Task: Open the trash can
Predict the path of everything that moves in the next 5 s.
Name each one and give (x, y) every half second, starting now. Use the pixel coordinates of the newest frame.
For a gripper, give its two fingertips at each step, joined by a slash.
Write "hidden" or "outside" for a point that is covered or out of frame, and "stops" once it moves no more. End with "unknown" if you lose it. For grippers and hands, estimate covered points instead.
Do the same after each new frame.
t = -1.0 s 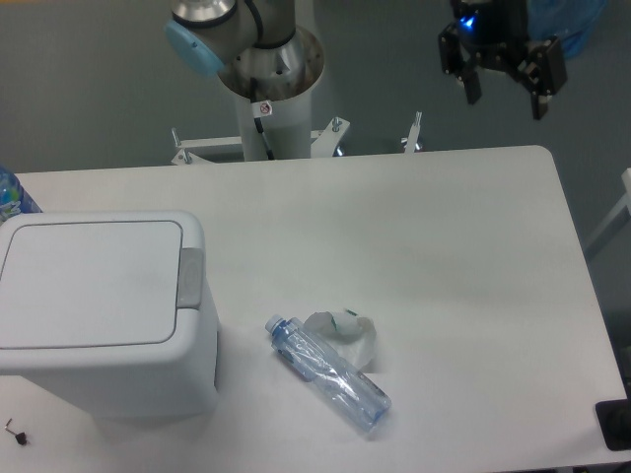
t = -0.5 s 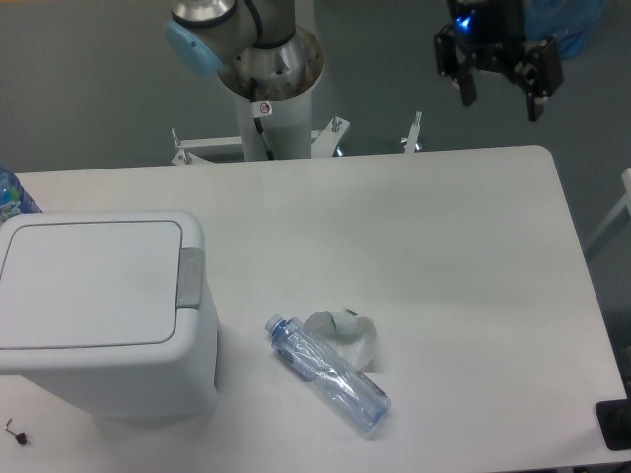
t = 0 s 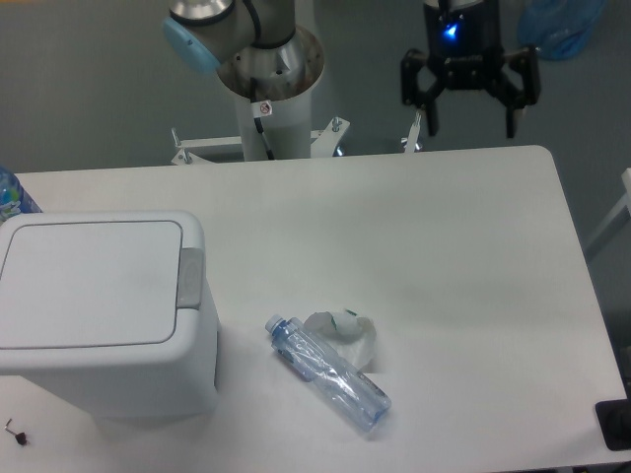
white trash can lid: (90, 284) (90, 284) (90, 284) (90, 284) (90, 284) (90, 284) (90, 284) (90, 284) (90, 284) (84, 282) (33, 270)
gripper: (504, 135)/(433, 134) (456, 169)/(379, 179) (366, 232)/(289, 236) (309, 267)/(233, 267) (289, 272)/(213, 273) (282, 276)/(206, 277) (281, 278)/(206, 280) (278, 280)/(203, 281) (278, 282)/(203, 283) stops

